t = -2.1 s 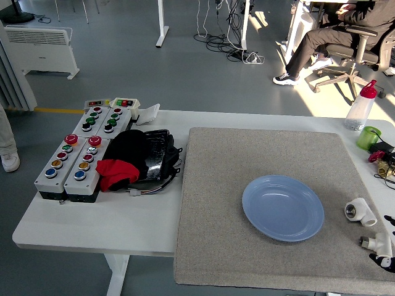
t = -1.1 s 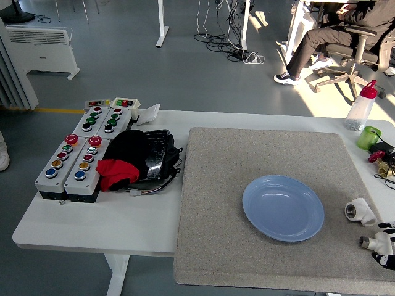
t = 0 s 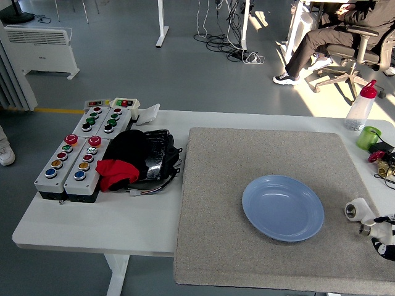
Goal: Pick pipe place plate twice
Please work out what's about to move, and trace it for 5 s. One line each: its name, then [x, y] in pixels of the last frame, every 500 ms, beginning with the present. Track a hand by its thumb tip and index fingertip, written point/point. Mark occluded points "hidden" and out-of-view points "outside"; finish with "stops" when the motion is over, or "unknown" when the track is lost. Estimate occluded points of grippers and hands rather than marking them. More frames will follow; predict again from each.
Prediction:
white tee pipe fitting with protruding metal thread: [378, 232] [343, 194] [294, 191] [298, 200] [298, 200] [298, 200] [298, 200] [298, 200] [296, 201] [292, 201] [292, 201]
white tee pipe fitting with metal socket: [360, 212] [360, 212] hidden hidden [360, 212] [359, 212] [359, 212] [360, 212] [361, 209] [350, 195] [319, 175]
black and white robot hand: [373, 239]/[375, 220] [337, 200]/[337, 182] [291, 197]/[288, 181] [301, 205]/[305, 172] [342, 195]/[355, 160] [356, 208]/[366, 181] [352, 212]/[361, 186] [351, 220]/[358, 192] [354, 221]/[357, 196] [345, 207]/[344, 181] [314, 187]/[311, 158]

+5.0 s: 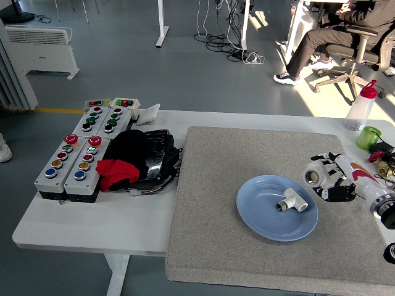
white tee pipe fitting with metal socket: [319, 175] [282, 197] [268, 209] stops
black and white robot hand: [314, 187]/[311, 158] [282, 209]/[273, 181] [269, 220]/[260, 186] [272, 197]/[276, 157] [315, 163]/[313, 128] [357, 141]/[358, 120] [376, 127]/[388, 118] outside outside outside outside

